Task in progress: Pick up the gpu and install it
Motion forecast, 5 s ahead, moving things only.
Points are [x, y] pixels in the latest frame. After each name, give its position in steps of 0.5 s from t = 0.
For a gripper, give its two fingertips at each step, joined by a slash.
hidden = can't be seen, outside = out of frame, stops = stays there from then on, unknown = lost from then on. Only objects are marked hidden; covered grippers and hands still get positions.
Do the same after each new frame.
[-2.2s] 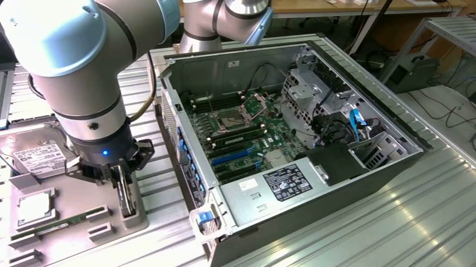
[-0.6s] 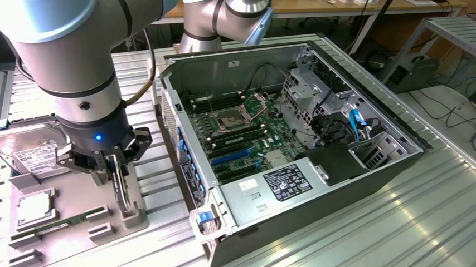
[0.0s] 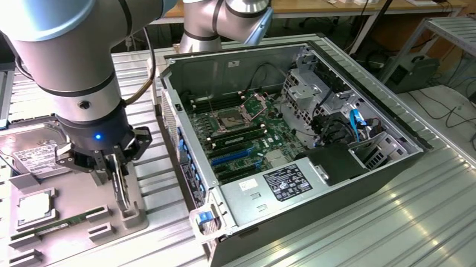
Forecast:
black graphics card: [118, 179] [118, 179] [118, 177] [117, 177] [117, 176] [117, 176] [117, 176] [115, 172] [112, 168] [110, 162] [109, 160]
gripper: [124, 172]/[113, 175] [124, 172]/[113, 175] [123, 171]/[112, 174] [123, 170]/[112, 173] [123, 170]/[112, 173] [123, 169]/[112, 173] [123, 169]/[111, 172] [122, 167]/[110, 170] [120, 162]/[108, 165] [117, 154]/[105, 158] [116, 152]/[104, 156]

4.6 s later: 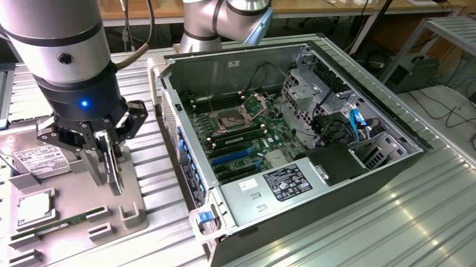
black graphics card: [109, 161] [109, 160] [108, 158] [107, 157] [107, 155] [106, 154] [106, 152] [104, 149] [103, 145] [101, 141] [100, 136]
gripper: [117, 154]/[104, 157] [116, 152]/[104, 155] [116, 150]/[103, 154] [115, 149]/[103, 153] [115, 147]/[102, 151] [114, 145]/[101, 149] [113, 144]/[101, 147] [112, 141]/[99, 145] [111, 138]/[98, 141] [109, 134]/[96, 138] [108, 130]/[94, 133]

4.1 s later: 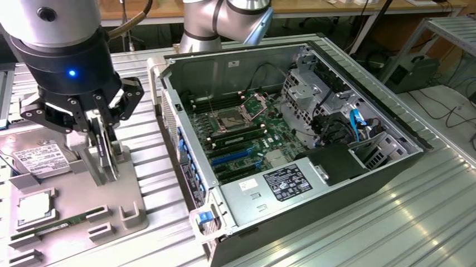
black graphics card: [103, 145] [101, 140] [100, 135] [98, 130] [97, 126] [94, 120] [92, 115] [91, 111] [89, 106] stops
gripper: [111, 137]/[97, 141] [109, 133]/[95, 137] [107, 128]/[93, 132] [106, 124]/[91, 127] [104, 120]/[89, 124] [102, 115]/[87, 119] [101, 112]/[85, 115] [99, 107]/[83, 111] [97, 102]/[81, 106] stops

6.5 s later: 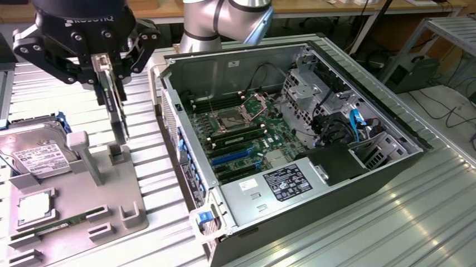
black graphics card: [112, 99] [119, 97] [127, 96] [135, 95] [144, 94] [152, 92] [158, 91] [162, 91] [166, 90] [170, 90] [174, 89]
gripper: [120, 97]/[104, 100] [127, 95]/[111, 98] [134, 94]/[119, 97] [140, 93]/[126, 96] [149, 92]/[135, 94] [155, 90]/[142, 93] [161, 90]/[147, 92] [166, 89]/[153, 91] [169, 88]/[156, 91] [172, 88]/[159, 90] [175, 87]/[162, 90]

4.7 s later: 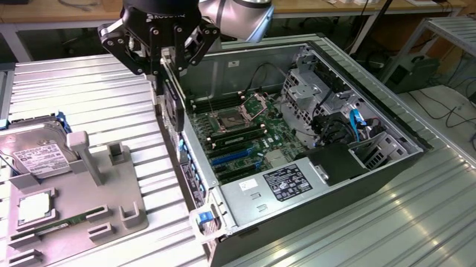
black graphics card: [172, 90] [176, 89] [179, 89] [183, 88] [187, 88] [192, 87] [198, 86] [203, 85] [209, 85] [215, 84] [220, 83]
gripper: [173, 88]/[160, 90] [176, 87]/[163, 90] [180, 87]/[168, 89] [184, 86]/[172, 88] [187, 85]/[175, 88] [192, 85]/[180, 87] [196, 84]/[184, 86] [199, 83]/[187, 86] [206, 82]/[194, 85] [213, 81]/[201, 83] [217, 80]/[206, 83]

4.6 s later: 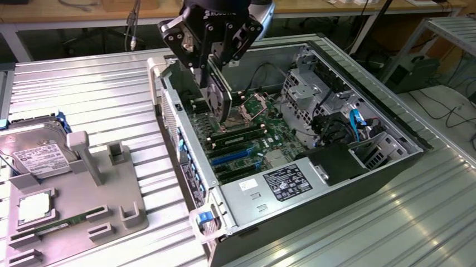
black graphics card: [216, 84] [220, 83] [225, 83] [230, 82] [236, 81] [241, 80] [246, 80] [250, 79] [254, 78] [258, 78] [262, 77]
gripper: [214, 81]/[202, 83] [218, 80]/[207, 83] [222, 80]/[211, 82] [227, 79]/[216, 81] [233, 78]/[223, 80] [238, 77]/[228, 79] [243, 76]/[233, 78] [247, 75]/[237, 77] [251, 75]/[241, 77] [255, 74]/[245, 76] [259, 73]/[250, 75]

